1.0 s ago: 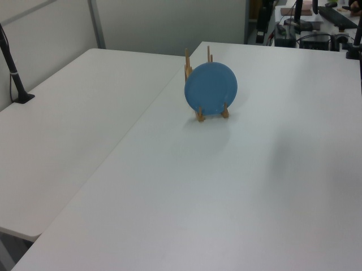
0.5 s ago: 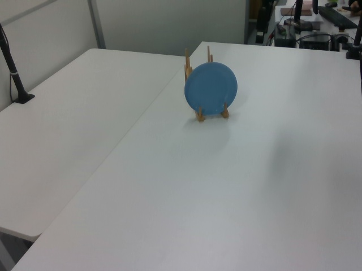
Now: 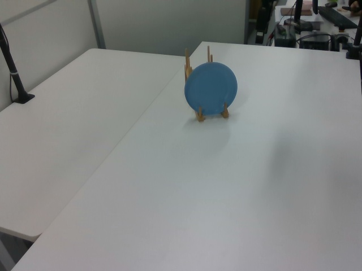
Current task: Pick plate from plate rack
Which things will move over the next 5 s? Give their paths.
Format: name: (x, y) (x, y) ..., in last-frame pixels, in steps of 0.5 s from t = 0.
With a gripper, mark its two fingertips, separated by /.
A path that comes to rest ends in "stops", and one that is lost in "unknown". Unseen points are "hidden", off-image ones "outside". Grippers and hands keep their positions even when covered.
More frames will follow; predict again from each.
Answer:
blue plate: (211, 89) (211, 89) (211, 89) (211, 89) (211, 89) (211, 89) (211, 88) (202, 79) (208, 69) (236, 68) (269, 89)
gripper: (263, 33)/(258, 43) (263, 33)/(259, 42) (263, 33)/(259, 42) (263, 24)/(262, 34) (242, 33)/(239, 44) (229, 52)/(224, 64) (223, 62)/(220, 66) (220, 61)/(220, 63) (220, 49)/(220, 50) (245, 48)/(245, 48) (279, 63)/(279, 63)

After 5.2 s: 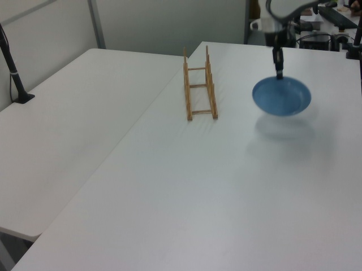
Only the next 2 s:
blue plate: (282, 97) (273, 114) stops
gripper: (280, 76)/(280, 77) (273, 99)/(273, 99) (272, 93)/(272, 97) (272, 53)/(263, 62) (284, 29)/(270, 35)

